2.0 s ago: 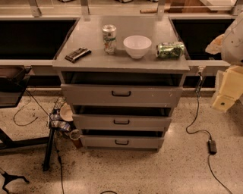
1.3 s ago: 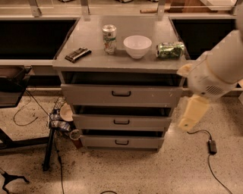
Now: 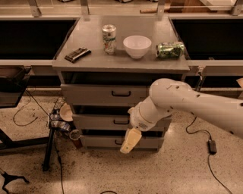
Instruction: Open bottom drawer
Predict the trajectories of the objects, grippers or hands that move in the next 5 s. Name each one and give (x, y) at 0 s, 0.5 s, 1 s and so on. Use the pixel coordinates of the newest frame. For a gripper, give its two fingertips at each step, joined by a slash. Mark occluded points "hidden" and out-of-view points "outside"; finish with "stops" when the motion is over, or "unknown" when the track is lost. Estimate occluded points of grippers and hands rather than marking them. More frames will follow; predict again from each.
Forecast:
robot gripper with yellow fingers: (128, 111)/(124, 152) (117, 123)/(115, 164) (102, 144)/(102, 182) (99, 147)/(96, 184) (98, 145)/(93, 182) (101, 141)/(95, 178) (106, 136)/(99, 170) (112, 134)/(102, 165) (115, 133)/(105, 161) (118, 131)/(106, 157) (120, 132)/(108, 158)

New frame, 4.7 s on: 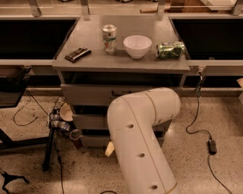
robot gripper with yellow fingers: (120, 131)/(107, 155) (120, 133)/(108, 159) (121, 134)/(109, 161) (118, 133)/(108, 162) (117, 132)/(109, 163) (117, 132)/(110, 163) (118, 133)/(112, 164) (118, 133)/(113, 164) (118, 134)/(113, 165) (119, 136)/(113, 167) (119, 138)/(114, 169)

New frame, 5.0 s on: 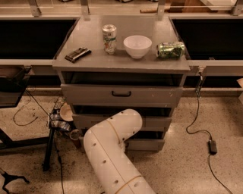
gray drawer with black handle: (122, 141) (122, 141) (122, 141) (122, 142) (122, 143) (122, 144) (122, 144) (122, 145) (122, 146) stops
robot gripper with yellow fingers: (119, 138)/(114, 169) (119, 138)/(114, 169) (119, 139)/(115, 170) (120, 141)/(116, 172) (120, 142)/(116, 173) (120, 144)/(117, 175) (120, 144)/(117, 176) (120, 145)/(117, 177) (118, 147)/(115, 179) (118, 148)/(115, 180) (119, 149)/(117, 181)

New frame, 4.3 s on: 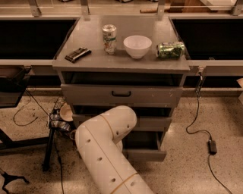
robot gripper with yellow fingers: (117, 147)/(115, 180) (118, 148)/(116, 181) (120, 149)/(118, 182) (121, 150)/(119, 183) (121, 151)/(120, 184) (121, 151)/(120, 184) (121, 151)/(120, 185) (121, 150)/(120, 184) (121, 148)/(120, 183) (120, 145)/(122, 181) (122, 144)/(123, 180)

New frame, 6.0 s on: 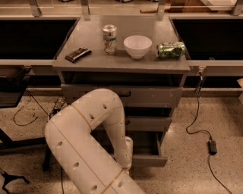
robot gripper with yellow fingers: (128, 143)/(126, 180) (126, 139)/(124, 175) (124, 137)/(121, 171) (121, 136)/(117, 168) (120, 138)/(115, 167) (121, 141)/(115, 167) (122, 149)/(117, 168) (122, 151)/(117, 169) (122, 154)/(117, 169) stops

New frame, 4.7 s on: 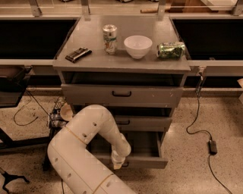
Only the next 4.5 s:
gray drawer with black handle: (121, 150) (121, 150) (121, 152) (121, 153) (121, 153) (121, 154) (121, 156) stops
robot gripper with yellow fingers: (122, 155)/(117, 169) (122, 156)/(117, 169) (120, 158)/(118, 177) (119, 160)/(120, 185) (118, 161)/(121, 187) (116, 163)/(122, 189) (115, 166)/(125, 191) (114, 167)/(126, 190) stops

